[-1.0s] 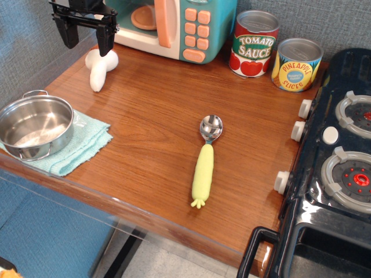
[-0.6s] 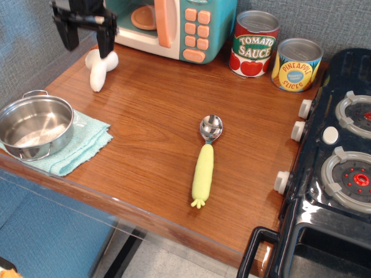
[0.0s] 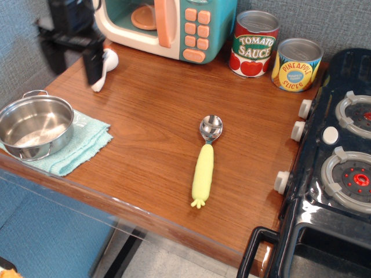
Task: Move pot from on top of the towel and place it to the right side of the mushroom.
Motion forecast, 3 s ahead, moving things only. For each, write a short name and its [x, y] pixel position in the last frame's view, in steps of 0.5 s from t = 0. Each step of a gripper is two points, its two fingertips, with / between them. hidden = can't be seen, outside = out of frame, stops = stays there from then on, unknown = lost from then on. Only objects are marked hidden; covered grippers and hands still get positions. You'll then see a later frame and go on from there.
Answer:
small steel pot: [35, 126] [35, 126] [34, 127] [48, 112] [63, 97] [136, 89] [144, 87]
black robot gripper: [58, 73]/[93, 84] [49, 113]/[81, 130] [60, 130]/[78, 141] [68, 109]/[80, 118] [77, 89]/[83, 94] [152, 86]/[158, 91] [166, 96]/[172, 102]

